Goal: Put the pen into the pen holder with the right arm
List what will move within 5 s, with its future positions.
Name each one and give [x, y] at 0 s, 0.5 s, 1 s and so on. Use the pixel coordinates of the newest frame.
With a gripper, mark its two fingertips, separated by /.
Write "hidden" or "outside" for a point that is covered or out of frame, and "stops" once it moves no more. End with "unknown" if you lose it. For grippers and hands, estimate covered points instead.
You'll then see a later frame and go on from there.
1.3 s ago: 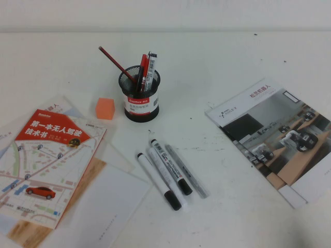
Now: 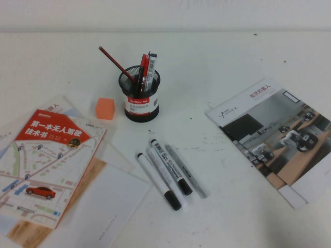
slim silver-gray pen: [187, 171] [187, 171] [187, 171] [187, 171] [187, 171] [188, 171] [181, 149] [169, 113] [148, 74] [131, 61] [136, 81]
robot's right gripper: outside outside outside [276, 156]/[276, 156] [215, 149]/[215, 149] [187, 169]/[199, 158] [188, 169]/[195, 163] [153, 130]/[156, 128] [144, 47]/[147, 46] [125, 49]/[128, 47] [128, 40]/[142, 35]

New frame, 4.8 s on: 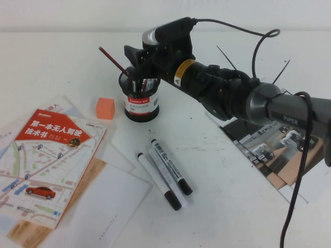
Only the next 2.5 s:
robot's right gripper: [127, 49]/[142, 44] [161, 45]/[161, 44] [269, 93]/[269, 92] outside outside outside

